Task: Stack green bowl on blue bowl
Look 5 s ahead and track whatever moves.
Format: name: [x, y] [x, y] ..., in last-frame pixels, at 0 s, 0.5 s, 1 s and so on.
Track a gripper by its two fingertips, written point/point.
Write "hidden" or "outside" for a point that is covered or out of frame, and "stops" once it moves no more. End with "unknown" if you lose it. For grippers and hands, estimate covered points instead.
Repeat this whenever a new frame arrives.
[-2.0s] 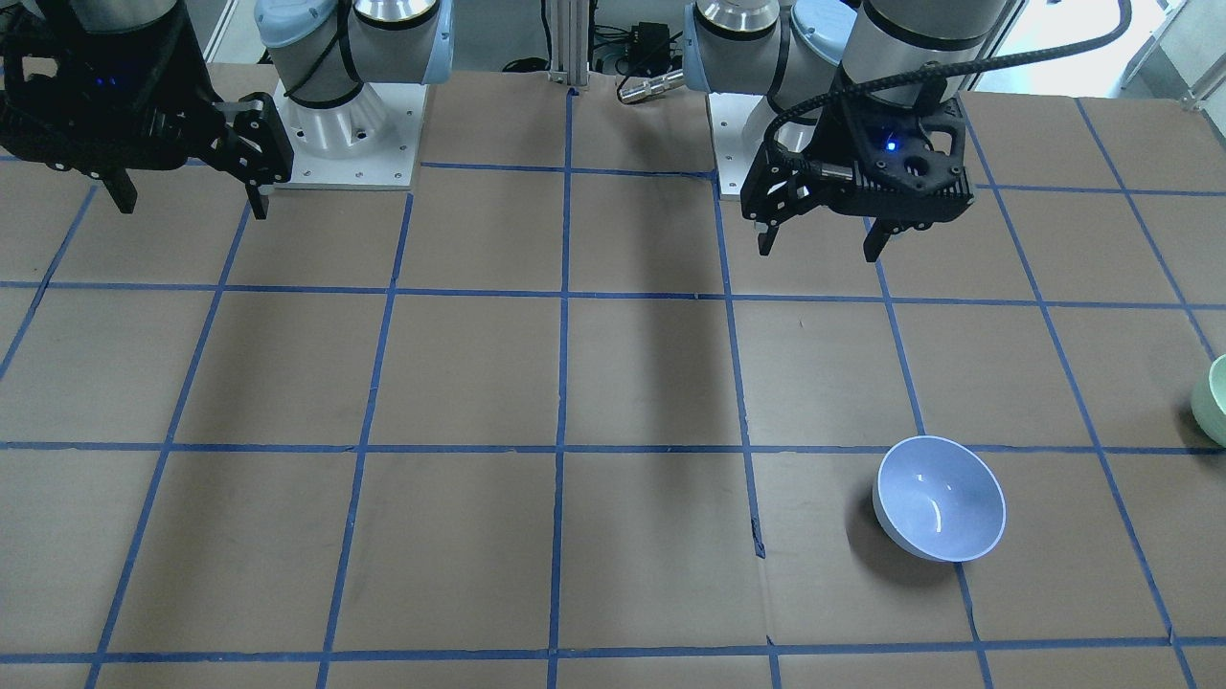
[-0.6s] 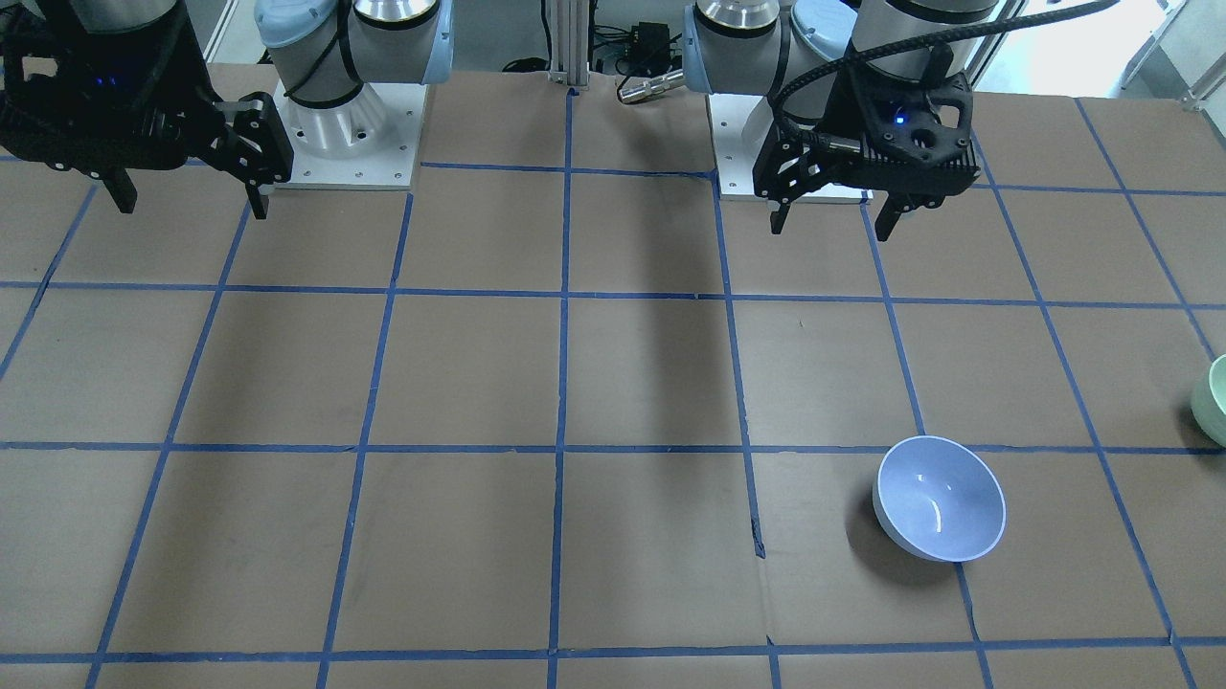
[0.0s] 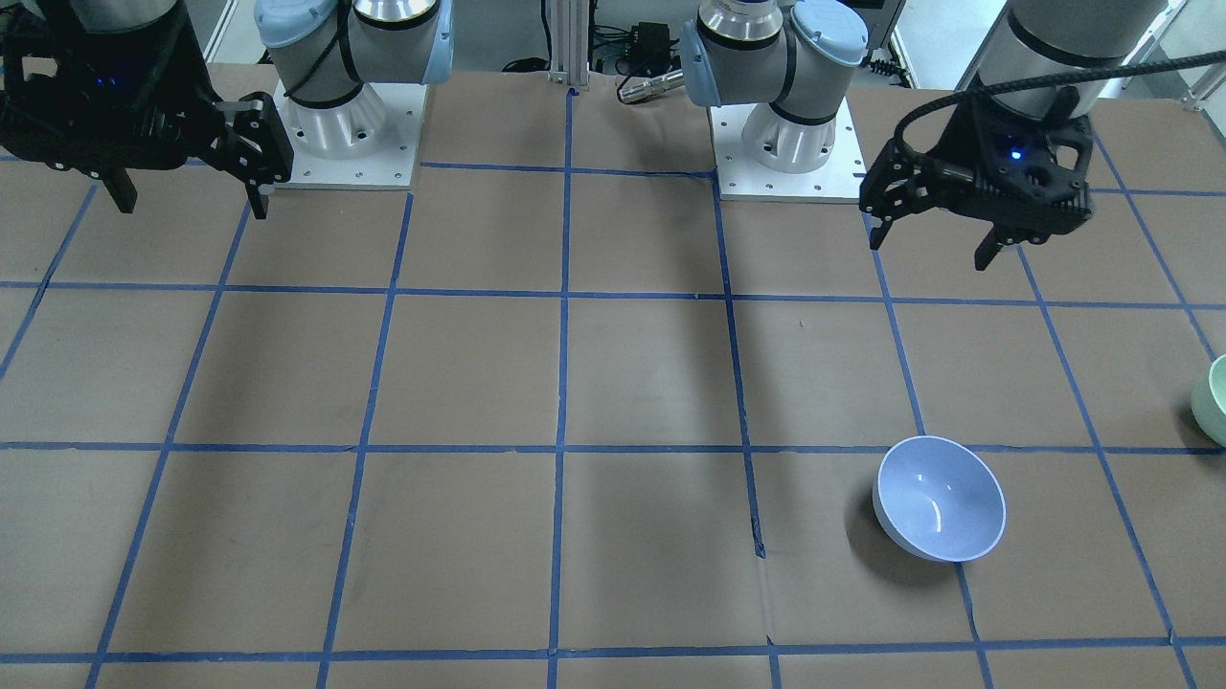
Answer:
robot's left gripper: [970, 264]/[876, 245] [1089, 279]/[1001, 249] [1180, 275]/[1104, 235] outside/[1169, 253] outside outside outside/[1203, 326] [1224, 379]/[1195, 330] [1224, 377]/[1201, 343] [1213, 364]/[1211, 360] [1211, 364]/[1209, 360]

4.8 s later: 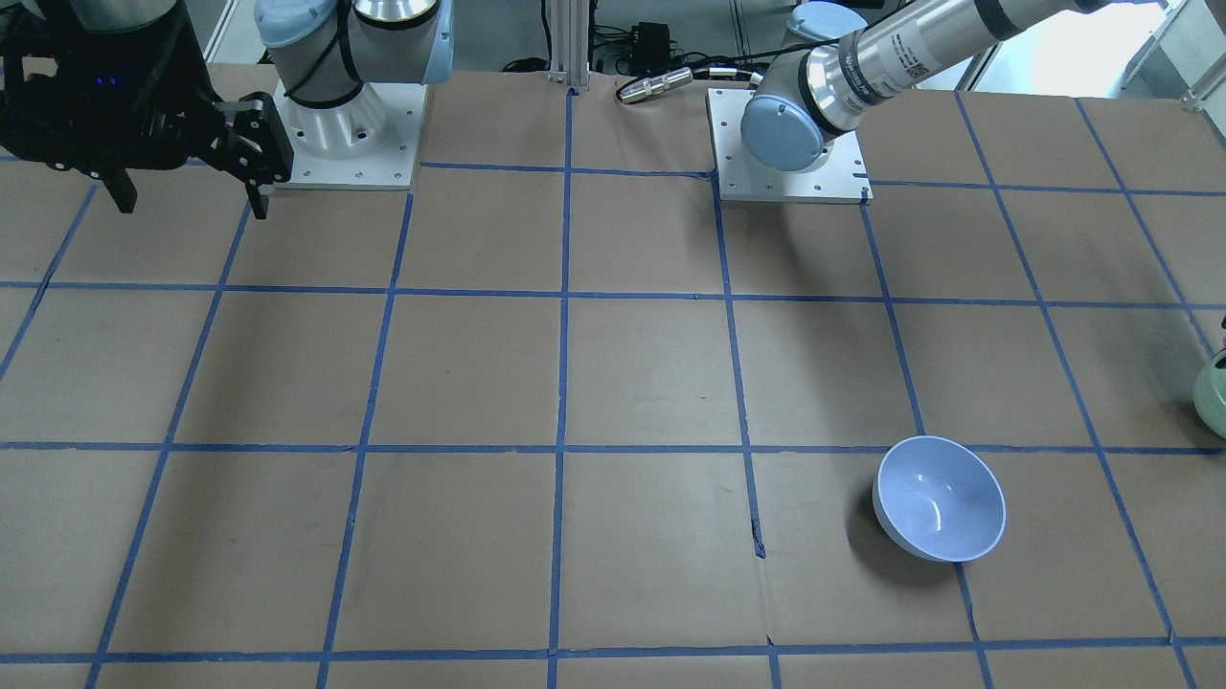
green bowl: [1224, 402] [1224, 402] [1224, 402] [1190, 430] [1142, 468] [1087, 486] [1025, 481] [971, 480] [948, 494] stops
robot's left gripper: [1212, 364]/[1210, 360] [1211, 363]/[1209, 360] outside outside [1148, 429]/[1147, 425] [1033, 419]/[1032, 416] [974, 416]/[973, 413] [949, 421]/[947, 417] [953, 438]/[939, 392] [934, 405]/[896, 338] [894, 337]/[836, 267]

